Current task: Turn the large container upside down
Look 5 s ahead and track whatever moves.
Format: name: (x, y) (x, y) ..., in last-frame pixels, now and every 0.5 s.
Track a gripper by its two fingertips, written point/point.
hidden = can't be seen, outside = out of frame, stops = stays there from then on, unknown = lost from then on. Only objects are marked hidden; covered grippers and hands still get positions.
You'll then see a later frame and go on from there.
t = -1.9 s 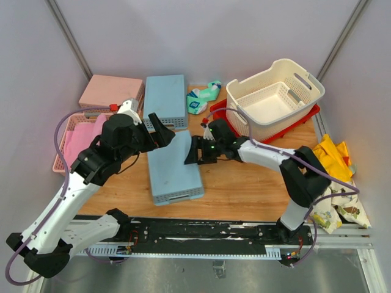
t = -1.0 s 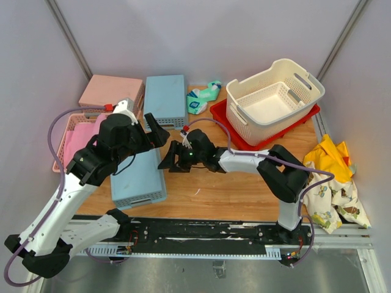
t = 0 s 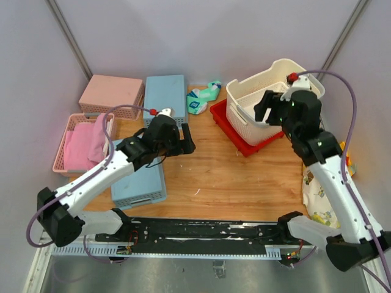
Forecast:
small white perforated basket: (269, 106) (269, 106) (269, 106) (269, 106) (269, 106) (271, 106) (268, 102) (261, 94) (251, 86) (190, 153) (187, 160)
robot's left gripper: (173, 149)/(194, 145) (166, 182)/(186, 180) (166, 172)/(187, 171) (177, 162)/(197, 163) (176, 161)/(196, 163) (176, 160)/(196, 163) (176, 160)/(197, 162) (181, 158)/(201, 160) (168, 123)/(187, 125) (138, 115)/(157, 109) (144, 118)/(164, 111)
robot's right gripper: (255, 107)/(274, 108) (254, 104)/(271, 106) (261, 101)/(277, 104) (256, 107)/(269, 109) (239, 111)/(250, 110) (243, 126)/(251, 125) (249, 115)/(251, 115) (261, 90)/(263, 90) (243, 108)/(245, 106) (192, 170)/(192, 169) (189, 171)/(189, 171)

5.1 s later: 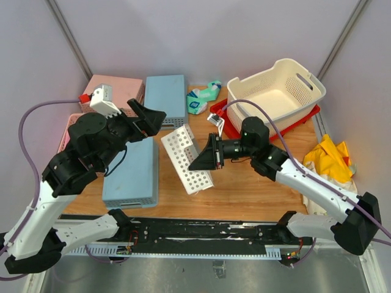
small white perforated basket: (187, 159) (186, 142) (191, 147) (186, 158) (184, 161) (184, 161) (185, 161) (188, 154) (190, 146) (177, 152) (174, 158)
robot's left gripper: (143, 118)/(164, 112) (139, 120)/(158, 114) (149, 128)/(170, 122) (154, 134)/(175, 129) (138, 138)/(157, 127) (122, 145)/(137, 129) (117, 146)/(132, 129) (120, 147)/(134, 131) (123, 142)/(138, 127) (121, 136)/(137, 121) (123, 137)/(138, 123)
robot's right gripper: (189, 168)/(189, 167) (184, 158)/(185, 157) (193, 174)/(196, 169) (202, 184)/(207, 176) (197, 161)/(210, 155) (161, 178)/(174, 170) (159, 181)/(168, 175) (176, 176)/(176, 176) (185, 157)/(186, 157) (167, 155)/(167, 156) (185, 160)/(185, 161)

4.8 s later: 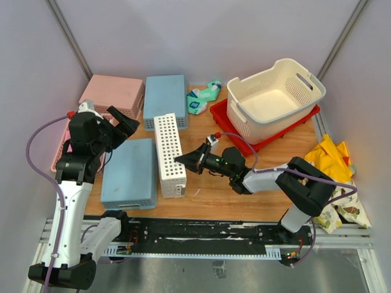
small white perforated basket: (170, 156) (179, 161) (192, 164) (194, 164) (184, 160) stops
large cream laundry basket: (274, 101) (274, 101) (274, 101) (274, 101) (274, 101) (274, 101) (273, 101) (271, 101) (288, 74) (287, 92) (279, 94)
robot's left gripper: (122, 136)/(137, 122) (124, 137)/(140, 123) (128, 138)/(143, 125) (131, 140)/(146, 127) (133, 144)/(149, 132) (174, 148)/(195, 148) (184, 153)/(205, 154) (191, 154)/(212, 155) (204, 149)/(224, 149) stops
robot's right gripper: (175, 159)/(175, 160) (197, 167)/(198, 172) (212, 166)/(223, 172) (203, 172)/(217, 173) (202, 159)/(218, 155) (244, 117)/(265, 111) (240, 121)/(250, 115) (243, 115)/(244, 114) (259, 95)/(260, 95) (252, 109)/(253, 108) (245, 109)/(255, 103)

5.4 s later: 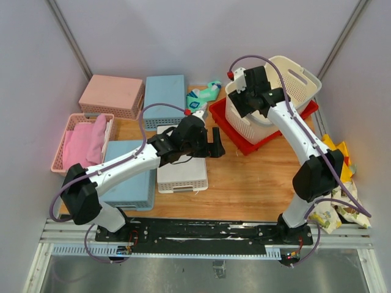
large cream laundry basket: (272, 100) (272, 100) (269, 101) (310, 85) (330, 95) (302, 116) (266, 144) (251, 148) (237, 153) (232, 156) (237, 157)
red plastic tray: (263, 112) (263, 112) (263, 112) (263, 112) (264, 112) (269, 108) (269, 104) stops
robot's left gripper: (204, 151)/(224, 151) (202, 152)/(222, 152) (207, 152)/(226, 152) (223, 149)/(241, 146) (236, 143)/(249, 138) (224, 116)/(238, 109) (201, 75)/(220, 68) (173, 97)/(192, 91) (174, 115)/(192, 109) (177, 119)/(195, 113) (187, 128)/(204, 123)
robot's right gripper: (241, 111)/(252, 103) (238, 117)/(244, 112) (240, 115)/(242, 113) (270, 91)/(273, 89) (291, 101)/(295, 100) (283, 120)/(286, 119) (256, 140)/(258, 140) (248, 129)/(249, 129) (250, 137)/(250, 138) (251, 136)/(250, 137) (258, 137)/(257, 142)

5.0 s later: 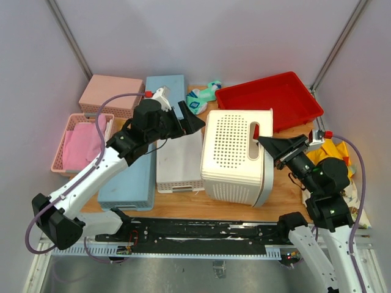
large cream laundry basket: (237, 157) (238, 153) (238, 153) (241, 155) (247, 156) (262, 157) (271, 159) (259, 137) (254, 142) (250, 153) (266, 154)
robot's left gripper: (187, 127)/(204, 122) (181, 132)/(197, 127) (188, 140)/(205, 135) (195, 143)/(211, 140) (197, 145)/(214, 141) (208, 145)/(225, 144) (219, 143)/(237, 142) (222, 121)/(242, 119) (262, 121)/(279, 123) (276, 139)/(292, 142) (277, 151)/(294, 153)
robot's right gripper: (258, 137)/(257, 141) (259, 140)/(269, 146) (278, 132)/(297, 137) (269, 131)/(287, 134) (266, 141)/(287, 142) (275, 143)/(290, 144) (289, 147)/(300, 148) (286, 140)/(295, 144) (274, 167)/(282, 172) (281, 186)/(296, 196) (310, 180)/(329, 190)

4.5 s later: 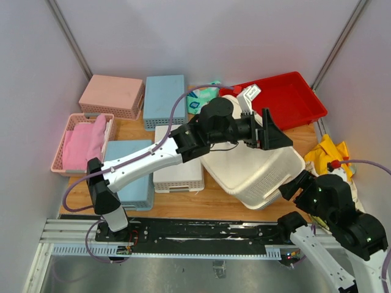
large cream laundry basket: (250, 153) (266, 154) (270, 154) (271, 156) (272, 159) (270, 163) (282, 169) (278, 171) stops
robot's left gripper: (276, 140)/(292, 142) (277, 151)/(294, 153) (233, 109)/(251, 110) (232, 104)/(248, 106) (231, 130)/(243, 132) (225, 141)/(239, 145) (235, 185)/(247, 192) (226, 171)/(239, 178) (212, 132)/(228, 128) (214, 114)/(227, 105) (225, 117)/(234, 110)
robot's right gripper: (281, 186)/(297, 196) (310, 179)/(329, 190) (283, 137)/(306, 141) (304, 165)/(326, 178) (286, 187)/(303, 202) (288, 188)/(306, 203) (298, 181)/(317, 195) (283, 161)/(304, 168) (253, 112)/(270, 114) (237, 116)/(251, 116) (234, 122)/(246, 122)

